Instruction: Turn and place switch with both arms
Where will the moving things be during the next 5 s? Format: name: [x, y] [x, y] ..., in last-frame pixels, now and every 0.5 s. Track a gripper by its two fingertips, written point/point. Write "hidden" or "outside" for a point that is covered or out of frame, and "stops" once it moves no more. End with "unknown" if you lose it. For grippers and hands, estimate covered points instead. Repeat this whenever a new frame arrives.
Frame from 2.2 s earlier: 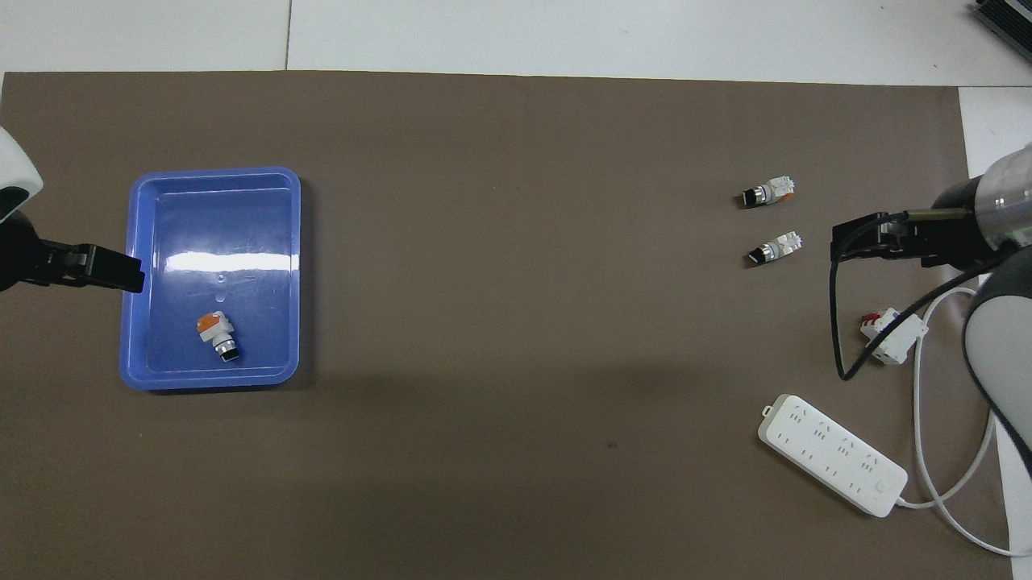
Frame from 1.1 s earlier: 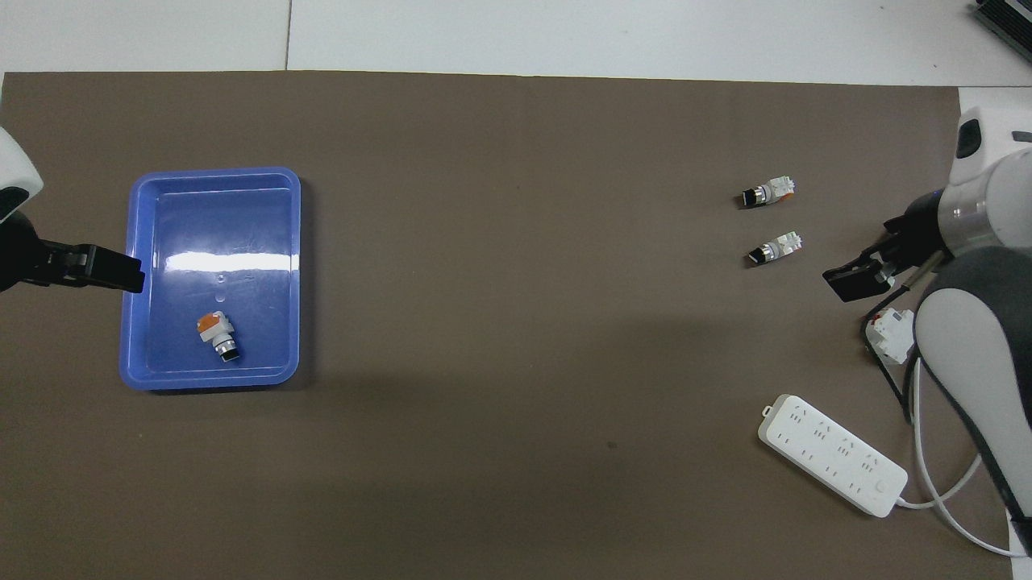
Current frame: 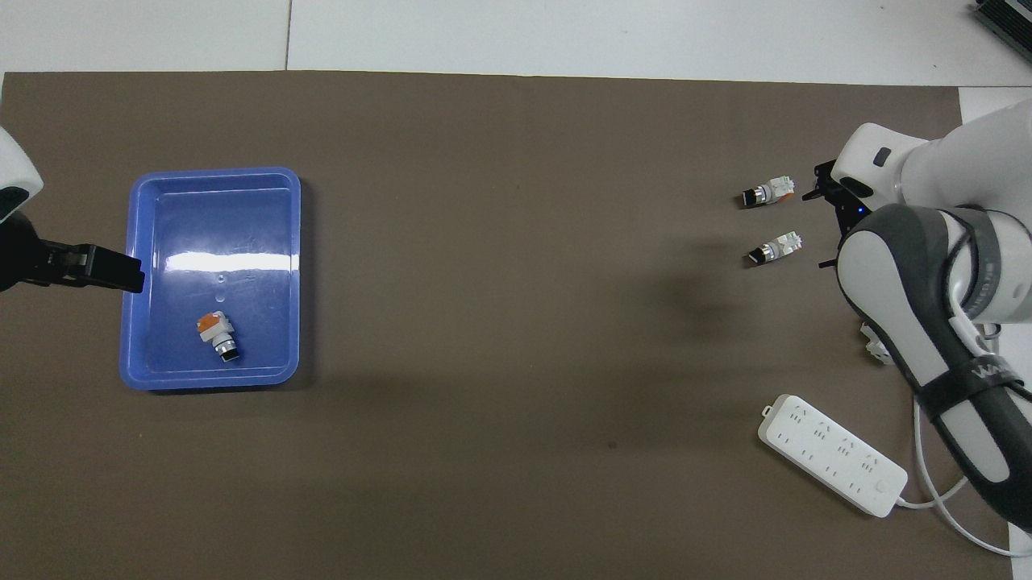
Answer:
white selector switch with black knob and green tab: [776, 248] [776, 248] [776, 248] [776, 248] [776, 247] [769, 245] [730, 240] [669, 244] [629, 260] [616, 271] [619, 271]
robot's left gripper: [135, 281]/[47, 276] [135, 281]/[48, 276] [144, 284]/[57, 277] [155, 305]/[70, 298] [212, 331]/[136, 322] [290, 347]/[226, 344] [428, 325]/[386, 346] [543, 280]/[524, 307] [585, 258]/[573, 282] [595, 250]/[585, 272] [593, 261]/[590, 267]
robot's right gripper: [809, 199]/[825, 261] [787, 215]/[812, 269] [775, 220]/[800, 270] [770, 223]/[794, 271] [768, 236]/[784, 268] [765, 235]/[772, 253] [728, 233]/[734, 255] [663, 229]/[668, 253] [617, 250]/[621, 278] stops

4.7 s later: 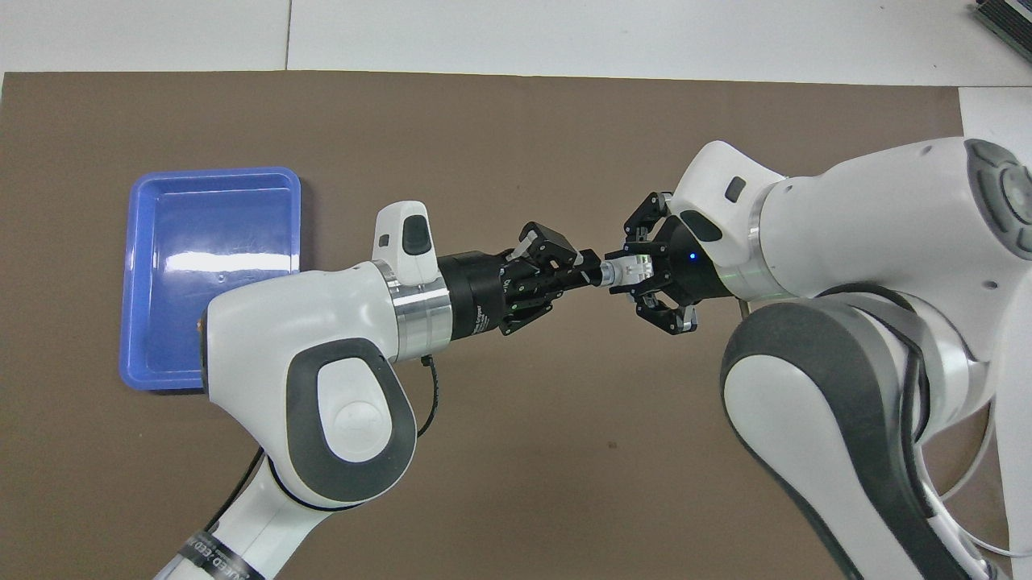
white selector switch with black knob and green tab: [618, 271] [621, 271] [621, 272] [615, 282] [610, 292] [607, 295] [595, 306] [548, 298] [417, 261] [284, 251] [193, 261]
robot's left gripper: [595, 255]/[587, 271] [593, 262]/[590, 267] [594, 263]/[589, 268] [595, 270]/[590, 271] [589, 287]/[583, 285] [585, 294]/[579, 290] [582, 304]/[577, 300] [553, 306]/[547, 302] [412, 257]/[406, 254] [266, 247]/[260, 244] [171, 257]/[164, 254]
robot's right gripper: [612, 258]/[616, 286] [615, 257]/[618, 285] [614, 260]/[618, 287] [613, 265]/[617, 293] [605, 279]/[609, 306] [601, 283]/[605, 310] [601, 277]/[606, 311] [617, 233]/[624, 314] [685, 193]/[678, 276] [724, 188]/[688, 260] [744, 193]/[678, 235]

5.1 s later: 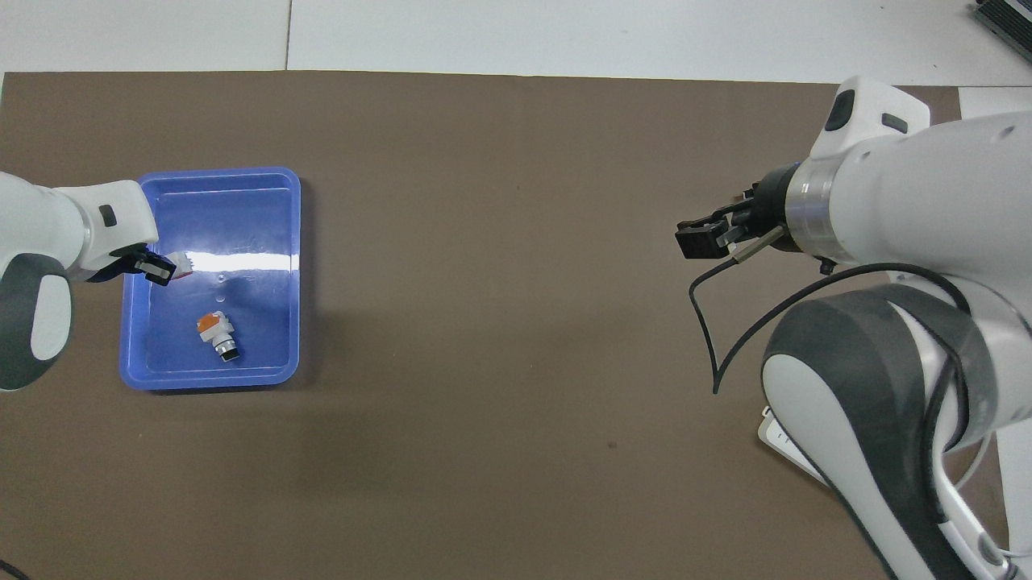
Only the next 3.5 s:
white selector switch with black knob and green tab: [173, 264] [165, 287] [160, 260] stops
robot's left gripper: [154, 264]/[148, 261] [146, 275]/[119, 265] [162, 248]/[95, 222] [172, 241]/[97, 218] [161, 233]/[75, 212] [160, 230]/[73, 213] [166, 231]/[79, 214] [175, 231]/[91, 215]
robot's right gripper: [757, 192]/[688, 228] [827, 210]/[752, 222] [904, 232]/[820, 227] [934, 237]/[846, 227] [948, 259]/[858, 248] [944, 277]/[853, 267] stops

